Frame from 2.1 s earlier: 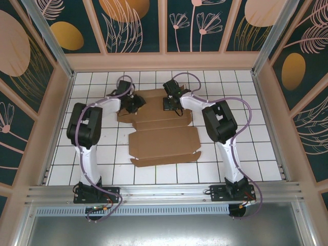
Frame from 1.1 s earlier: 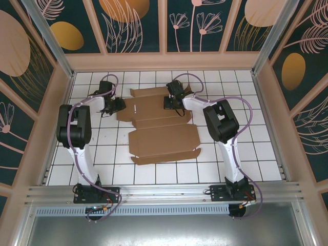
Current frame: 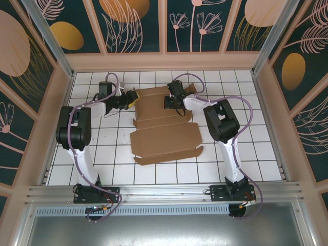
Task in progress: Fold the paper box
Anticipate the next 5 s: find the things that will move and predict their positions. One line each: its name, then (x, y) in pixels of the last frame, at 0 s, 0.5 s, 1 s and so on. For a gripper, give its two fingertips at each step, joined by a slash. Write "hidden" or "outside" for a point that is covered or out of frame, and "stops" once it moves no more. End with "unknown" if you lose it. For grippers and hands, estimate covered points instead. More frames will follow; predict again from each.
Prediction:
robot's left gripper: (136, 101)/(139, 97) (144, 102)/(148, 97) (145, 101)/(152, 95) (137, 98)/(145, 94) (125, 110)/(131, 106) (119, 104)/(126, 101) (124, 103)/(125, 103) (127, 102)/(131, 102) (124, 82)/(132, 80) (153, 102)/(155, 101) (153, 106)/(155, 106)
robot's right gripper: (169, 105)/(169, 105) (170, 104)/(170, 104) (170, 104)/(170, 104) (170, 104)/(170, 104) (170, 104)/(170, 104) (170, 104)/(170, 104) (170, 104)/(170, 104) (170, 104)/(170, 104) (170, 106)/(171, 106) (187, 93)/(194, 96) (200, 101)/(208, 103)

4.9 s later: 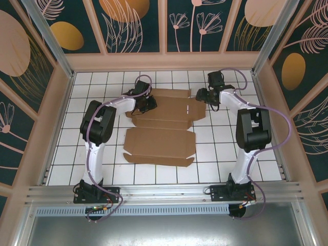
robot's left gripper: (153, 106)/(155, 106) (154, 106)/(155, 105) (154, 105)/(155, 105) (153, 105)/(154, 104) (152, 105)/(153, 104) (152, 105)/(153, 104) (153, 105)/(154, 104) (152, 105)/(153, 104) (151, 104)/(153, 104) (153, 100)/(155, 99) (147, 118)/(147, 118)
robot's right gripper: (199, 98)/(209, 100) (202, 108)/(203, 108) (198, 106)/(198, 106) (191, 99)/(191, 99) (176, 101)/(177, 101) (180, 100)/(181, 100) (188, 99)/(189, 99) (186, 103)/(189, 101) (186, 85)/(193, 84) (181, 115)/(181, 115) (182, 133)/(182, 133)

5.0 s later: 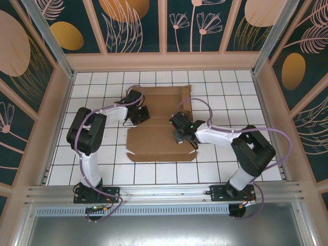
brown cardboard box: (161, 124) (156, 120) (160, 122) (160, 122) (160, 122) (159, 121) (155, 114) (152, 109) (150, 110) (148, 110) (146, 108)
robot's left gripper: (147, 118)/(147, 118) (152, 107)/(152, 107) (159, 108)/(160, 108) (157, 114)/(157, 114) (155, 122)/(156, 122) (154, 121)/(154, 121) (150, 116)/(151, 116) (156, 82)/(164, 77) (159, 82)/(167, 75) (160, 78)/(163, 76) (160, 82)/(160, 82)
robot's right gripper: (182, 133)/(182, 133) (159, 142)/(160, 142) (167, 99)/(175, 99) (187, 90)/(198, 91) (185, 93)/(194, 94) (186, 95)/(188, 96) (186, 93)/(186, 93) (177, 85)/(177, 85) (171, 85)/(171, 85) (168, 85)/(168, 85) (161, 86)/(166, 81)

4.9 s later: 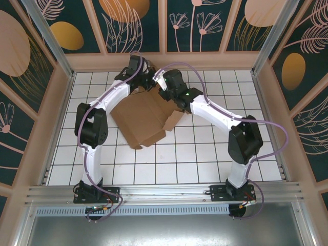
robot's left gripper: (161, 79)/(161, 79) (154, 85)/(155, 85) (155, 81)/(155, 81) (147, 79)/(147, 79) (140, 79)/(141, 79) (137, 81)/(137, 80) (134, 82)/(134, 81) (132, 84)/(133, 84) (133, 83)/(133, 83) (133, 82)/(133, 82) (132, 84)/(132, 84)
robot's right gripper: (163, 87)/(167, 83) (143, 114)/(143, 114) (139, 139)/(139, 139) (156, 131)/(156, 130) (168, 128)/(168, 128) (169, 114)/(173, 112) (146, 126)/(149, 124) (159, 130)/(159, 130) (167, 129)/(167, 129) (167, 98)/(167, 98) (173, 96)/(173, 96)

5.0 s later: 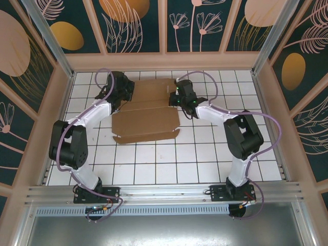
robot's right gripper: (172, 96)/(173, 96) (185, 92)/(185, 92) (181, 86)/(183, 87) (169, 90)/(171, 90) (184, 82)/(187, 82) (192, 95)/(194, 94) (182, 93)/(184, 91) (185, 93)/(185, 93) (192, 85)/(194, 83) (176, 93)/(178, 90) (170, 99)/(173, 95)

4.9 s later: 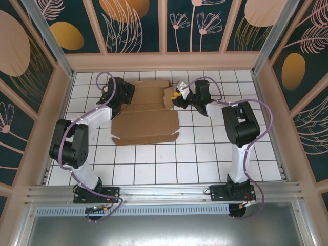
brown cardboard box: (145, 112) (145, 112) (145, 112) (146, 112) (147, 111) (148, 110) (146, 111) (145, 111) (146, 111) (151, 116) (157, 122)
robot's left gripper: (133, 87)/(133, 87) (134, 88)/(134, 88) (133, 88)/(133, 88) (133, 88)/(133, 88) (133, 89)/(133, 89) (133, 89)/(134, 89) (134, 92)/(134, 92) (134, 92)/(134, 91) (135, 91)/(135, 91) (137, 98)/(140, 89) (137, 106)/(145, 101)
robot's right gripper: (171, 98)/(174, 95) (170, 98)/(175, 91) (167, 97)/(173, 90) (168, 93)/(172, 89) (170, 91)/(172, 89) (169, 88)/(171, 87) (172, 99)/(182, 93) (173, 95)/(183, 89) (168, 91)/(173, 88) (173, 92)/(174, 91) (185, 101)/(186, 100)

